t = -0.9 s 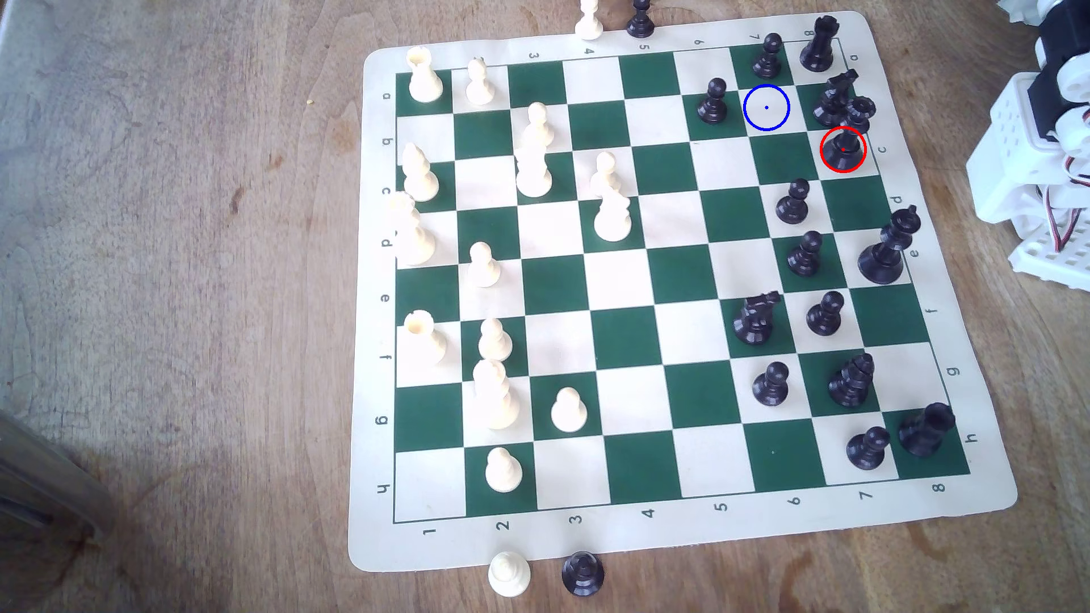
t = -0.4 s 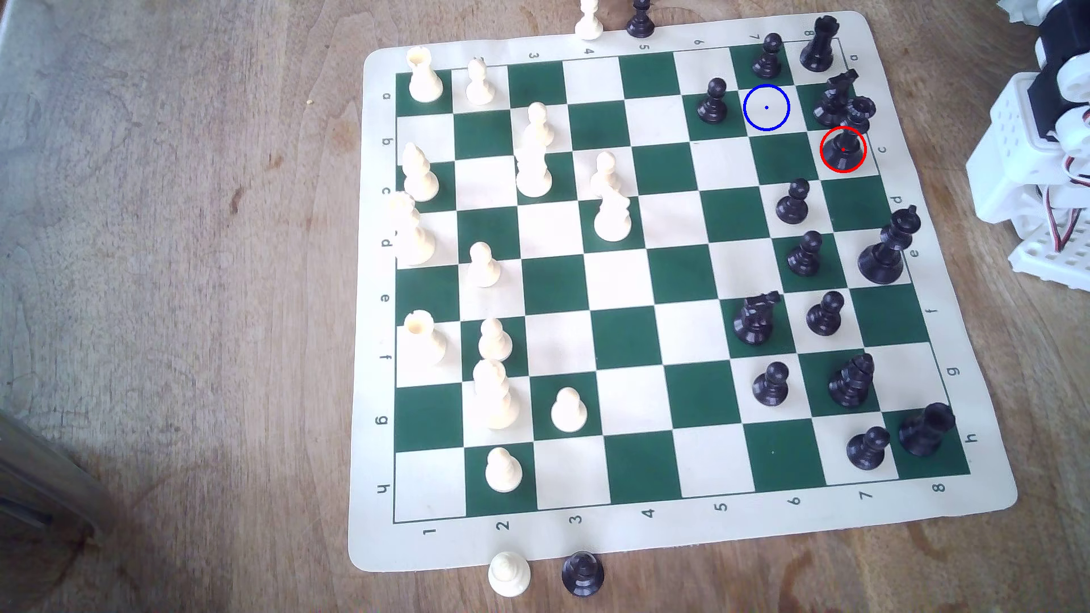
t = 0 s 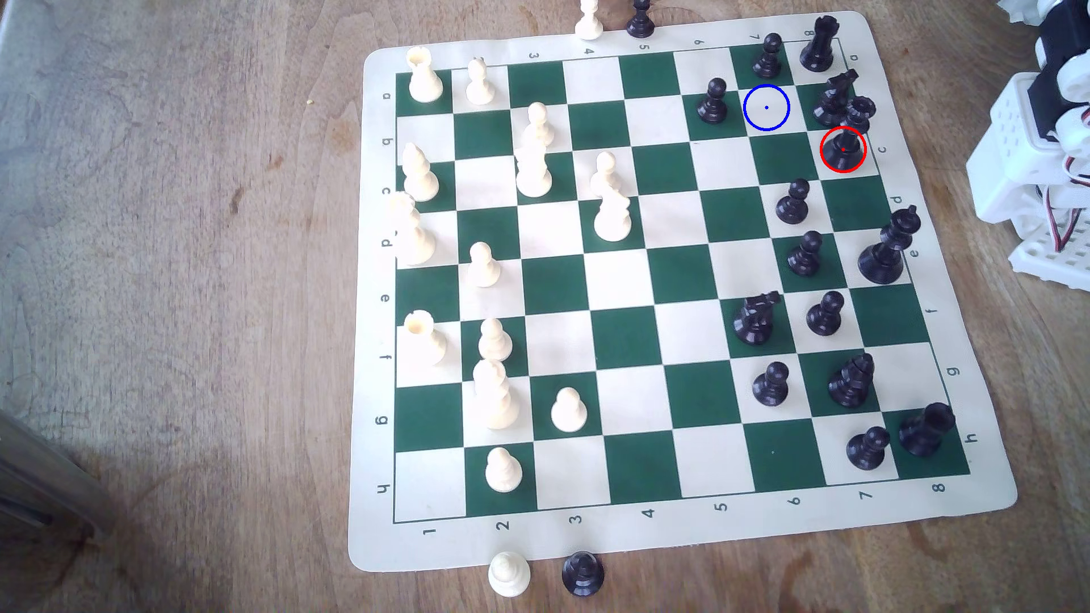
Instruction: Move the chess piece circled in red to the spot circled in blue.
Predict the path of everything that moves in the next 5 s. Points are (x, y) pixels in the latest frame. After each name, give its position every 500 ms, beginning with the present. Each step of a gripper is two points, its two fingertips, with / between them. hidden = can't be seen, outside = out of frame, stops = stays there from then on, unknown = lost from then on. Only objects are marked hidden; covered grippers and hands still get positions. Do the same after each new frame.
black chess queen: (848, 138) (848, 138) (848, 138) (848, 138) (848, 138) (848, 138) (848, 138) (845, 128) (842, 115) (809, 93) (781, 81)
gripper: outside outside (851, 50)/(852, 58) (853, 77)/(852, 95) (850, 71)/(847, 92) (865, 102)/(861, 126) (866, 109)/(863, 132) (861, 109)/(859, 121) (860, 94)/(859, 105) (806, 45)/(808, 57) (785, 41)/(787, 53)

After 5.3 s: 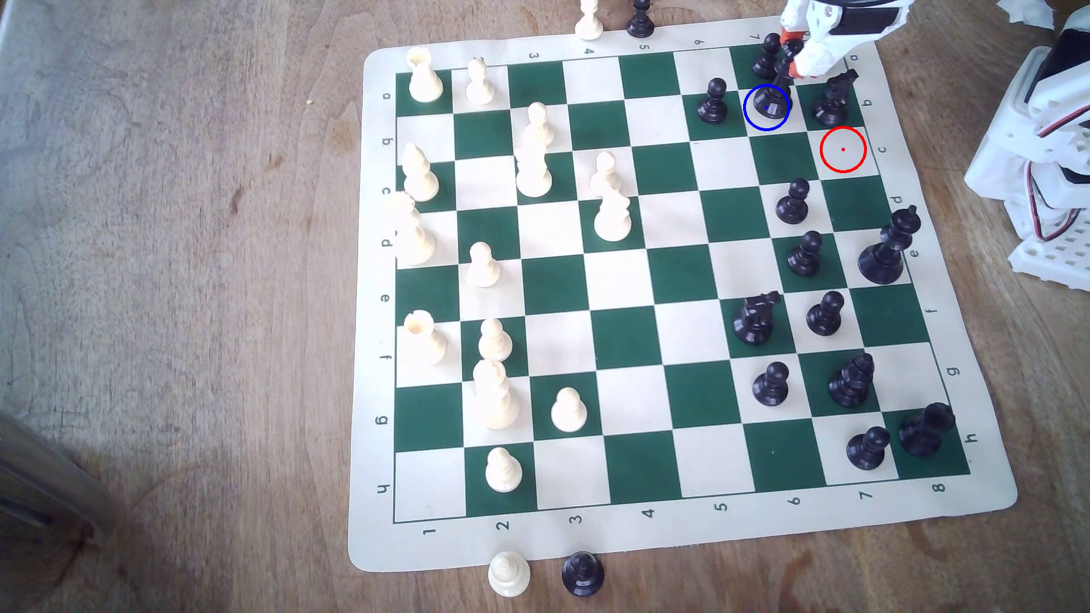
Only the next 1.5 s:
gripper: (785, 55)/(788, 66) (780, 55)/(783, 67) (791, 60)/(797, 86) (801, 16)/(802, 34)

